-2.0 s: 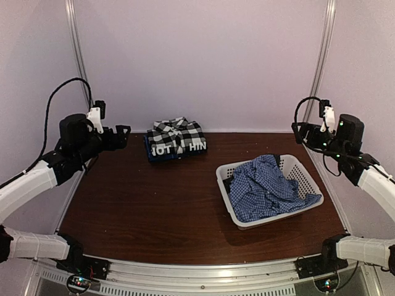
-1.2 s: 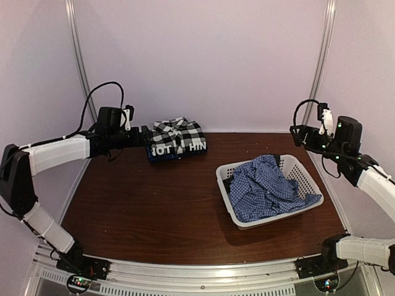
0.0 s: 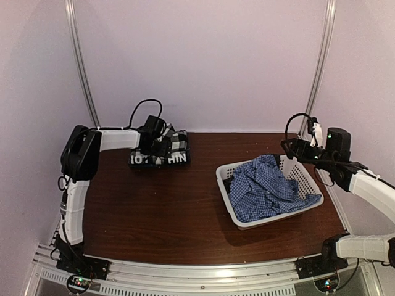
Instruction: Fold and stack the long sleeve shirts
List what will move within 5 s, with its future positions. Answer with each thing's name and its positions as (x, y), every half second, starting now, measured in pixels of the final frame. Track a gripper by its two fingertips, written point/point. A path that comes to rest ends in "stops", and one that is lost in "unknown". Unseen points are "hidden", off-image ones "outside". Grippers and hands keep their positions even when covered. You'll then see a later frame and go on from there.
folded shirt stack with black-and-white plaid top: (160, 149) (131, 151) (131, 151) (130, 151) (126, 150) (124, 150) (122, 149) (117, 149) (108, 149) stops
robot's left gripper: (151, 149)/(169, 152) (124, 149)/(144, 150) (151, 155)/(170, 157) (146, 155)/(165, 158) (134, 156)/(152, 158) (131, 156)/(149, 157) (142, 141)/(160, 142) (141, 141)/(158, 145) (126, 143)/(143, 144) (129, 140)/(147, 139) (143, 123)/(162, 123)
robot's right gripper: (282, 142)/(298, 146) (278, 144)/(293, 148) (275, 146)/(291, 149) (276, 146)/(291, 150) (275, 147)/(291, 151) (275, 148)/(291, 151) (274, 149)/(290, 153) (274, 149)/(290, 153) (274, 151)/(289, 154) (287, 147)/(308, 153) (296, 168)/(310, 170)

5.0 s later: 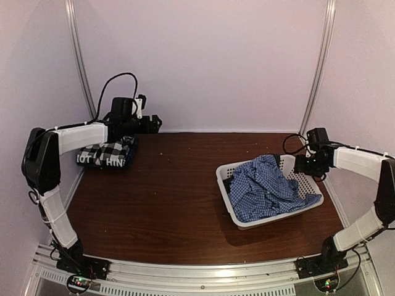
white plastic laundry basket: (268, 192) (261, 177) (270, 173) (275, 174) stops
blue checked shirt: (265, 191) (259, 173) (271, 168) (275, 168) (275, 168) (275, 168) (271, 161) (251, 159) (231, 162) (229, 166) (213, 161)
dark striped shirt: (259, 186) (259, 171) (271, 169) (275, 170) stops
robot's left gripper: (143, 123)/(162, 123) (150, 136)/(169, 137) (152, 138)/(170, 139) (153, 139)/(171, 140) (153, 139)/(171, 140) (151, 140)/(169, 140) (149, 144)/(167, 145) (140, 135)/(158, 135) (161, 135)/(170, 149) (183, 131)/(188, 142) (170, 122)/(171, 123)
robot's right gripper: (296, 168)/(310, 170) (300, 168)/(303, 169) (313, 174)/(315, 176) (316, 173)/(322, 185) (312, 151)/(327, 165) (271, 158)/(289, 160) (269, 142)/(269, 142) (218, 72)/(219, 72) (157, 106)/(157, 106) (155, 109)/(155, 109) (215, 94)/(222, 102)

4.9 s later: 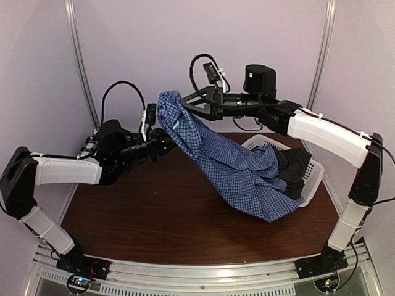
white plastic laundry basket: (275, 174) (275, 174) (275, 174) (279, 168) (296, 159) (300, 158) (302, 158) (305, 158) (307, 158) stops
blue checked shirt: (231, 166) (160, 143) (151, 166) (149, 172) (150, 174) (150, 174) (150, 175) (151, 175) (153, 175) (157, 175) (165, 177)
dark striped shirt: (276, 170) (276, 170) (276, 170) (280, 166) (297, 157) (301, 156) (304, 156) (306, 156) (309, 155) stops
robot's left gripper: (184, 135)/(184, 135) (131, 74)/(131, 74) (151, 112)/(152, 112) (158, 124)/(159, 124) (161, 129)/(163, 129) (163, 132)/(164, 132) (164, 133)/(165, 133) (164, 134)/(165, 134) (166, 135)/(167, 136) (179, 133)/(180, 133) (188, 136)/(190, 136)
robot's right gripper: (182, 101)/(186, 107) (266, 103)/(284, 111) (283, 151)/(303, 151) (293, 153)/(306, 152) (316, 155)/(326, 156) (321, 147)/(334, 147) (270, 143)/(287, 141) (275, 157)/(288, 154) (276, 154)/(294, 150) (218, 145)/(235, 142) (202, 152)/(208, 151)

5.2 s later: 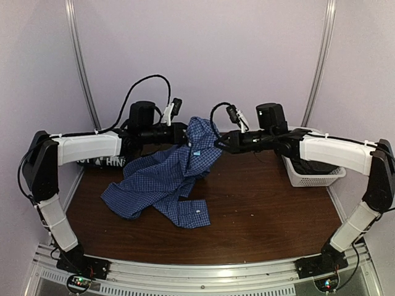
blue checked shirt: (168, 178) (187, 176) (202, 181) stops
robot's left gripper: (195, 133)/(197, 133) (193, 134)/(207, 138) (160, 165)/(178, 172) (148, 188)/(162, 192) (154, 193)/(157, 194) (154, 187)/(154, 187) (150, 177)/(156, 179) (163, 170)/(176, 173) (162, 177)/(176, 179) (159, 174)/(173, 176) (158, 175)/(172, 177)
robot's right gripper: (216, 143)/(217, 143) (277, 132)/(281, 134) (251, 144)/(266, 146) (201, 195)/(216, 188) (193, 198)/(208, 195) (202, 193)/(202, 193) (228, 170)/(229, 170) (223, 180)/(233, 179) (205, 183)/(223, 178) (204, 187)/(222, 176) (217, 185)/(226, 176)

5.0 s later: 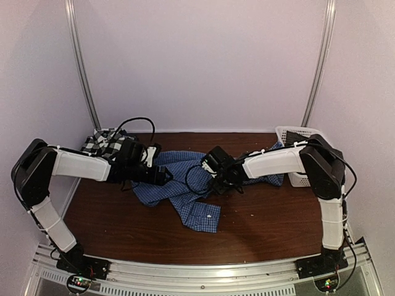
blue checked shirt: (202, 181) (204, 180) (216, 180) (222, 182) (223, 184) (224, 185) (214, 178) (200, 173) (197, 173) (196, 173) (199, 163)
robot's left gripper: (158, 175)/(172, 177) (157, 176)/(171, 179) (155, 165)/(168, 171) (175, 177)/(183, 191) (176, 192)/(183, 203) (182, 197)/(182, 197) (176, 104)/(176, 104) (179, 102)/(180, 102) (166, 104)/(166, 104) (162, 105)/(162, 105) (152, 107)/(152, 107)
robot's right gripper: (216, 186)/(227, 175) (223, 176)/(223, 176) (232, 140)/(232, 140) (236, 143)/(236, 143) (237, 146)/(237, 146) (242, 148)/(242, 148) (245, 147)/(253, 144) (228, 173)/(246, 166) (216, 186)/(230, 179) (213, 187)/(221, 182) (222, 181)/(222, 181)

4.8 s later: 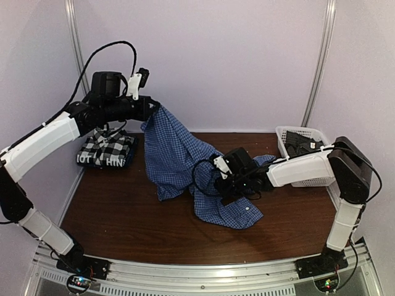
blue checked shirt: (195, 173) (203, 151) (208, 135) (213, 119) (209, 117) (207, 119) (204, 131) (200, 157) (206, 135) (213, 106) (203, 119)
robot's left gripper: (158, 106)/(158, 106) (141, 111)/(141, 111) (140, 78)/(140, 78) (127, 60)/(127, 60) (84, 40)/(84, 40) (51, 34)/(51, 34) (92, 30)/(92, 30) (142, 84)/(142, 84) (147, 100)/(147, 100) (77, 27)/(77, 27) (40, 27)/(40, 27)
robot's right gripper: (216, 185)/(219, 183) (255, 142)/(255, 142) (286, 83)/(286, 83) (305, 57)/(305, 57) (348, 39)/(348, 39) (378, 29)/(378, 29) (357, 29)/(357, 29) (289, 75)/(289, 75) (274, 102)/(274, 102) (346, 25)/(346, 25) (388, 24)/(388, 24)

